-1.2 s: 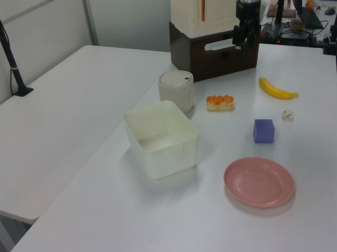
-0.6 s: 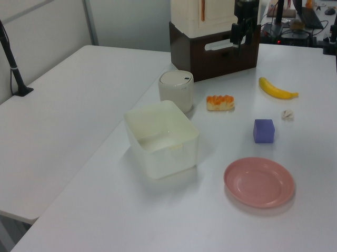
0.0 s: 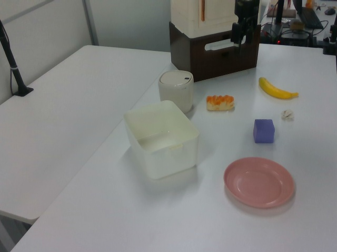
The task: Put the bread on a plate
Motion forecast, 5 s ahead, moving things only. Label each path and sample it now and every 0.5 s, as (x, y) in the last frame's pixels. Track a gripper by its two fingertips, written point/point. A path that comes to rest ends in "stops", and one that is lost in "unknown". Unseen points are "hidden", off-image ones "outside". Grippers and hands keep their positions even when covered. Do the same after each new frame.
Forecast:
orange-topped bread: (220, 103) (220, 103) (220, 103) (220, 103) (220, 103) (220, 103) (220, 103) (220, 103) (220, 103) (222, 94) (232, 98)
gripper: (248, 43)/(237, 52) (249, 43)/(238, 52) (249, 43)/(239, 53) (246, 50)/(236, 61) (233, 78)/(225, 93) (219, 89)/(212, 104) (218, 95)/(212, 110) (220, 93)/(214, 106) (218, 101)/(217, 103) (217, 92)/(217, 94) (228, 84)/(228, 85)

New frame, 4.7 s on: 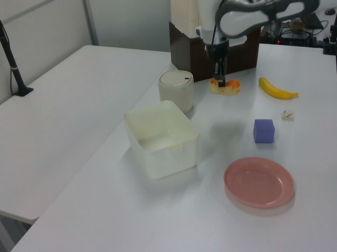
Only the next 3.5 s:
orange-topped bread: (225, 87) (238, 106) (257, 135) (256, 170) (246, 181) stops
gripper: (223, 85)/(222, 86) (233, 92)/(233, 94) (256, 136)/(256, 137) (260, 139)/(262, 149) (256, 125)/(258, 146) (245, 81)/(242, 96) (248, 46)/(241, 58) (254, 32)/(244, 42)

